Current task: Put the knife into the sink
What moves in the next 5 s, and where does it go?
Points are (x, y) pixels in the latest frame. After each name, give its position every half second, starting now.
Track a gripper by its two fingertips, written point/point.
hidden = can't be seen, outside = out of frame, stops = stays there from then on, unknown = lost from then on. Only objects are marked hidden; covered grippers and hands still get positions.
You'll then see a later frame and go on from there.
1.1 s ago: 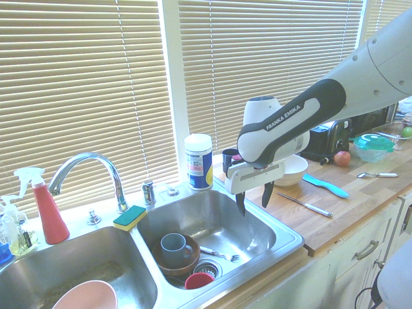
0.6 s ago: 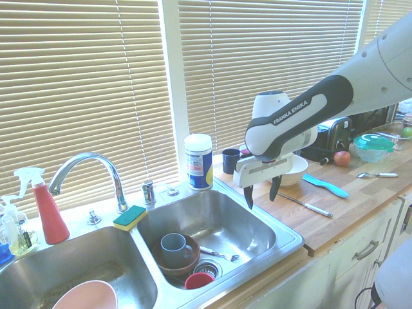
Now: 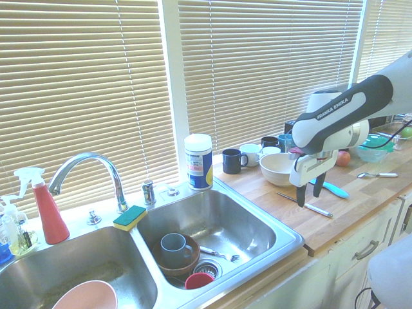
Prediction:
silver-handled knife: (308, 206) (308, 206) (308, 206) (308, 206) (308, 205) (306, 202) (288, 201) (250, 205) (225, 214) (220, 231) (216, 249)
robot gripper: (301, 207)/(316, 197) (307, 212)/(322, 202) (309, 215)/(324, 206) (312, 214)/(325, 206) (316, 212)/(324, 207) (316, 210)/(321, 206) (298, 210)/(302, 207) (258, 216)/(263, 213) (232, 226)/(237, 224) (227, 243)/(232, 241) (222, 260)/(227, 258)

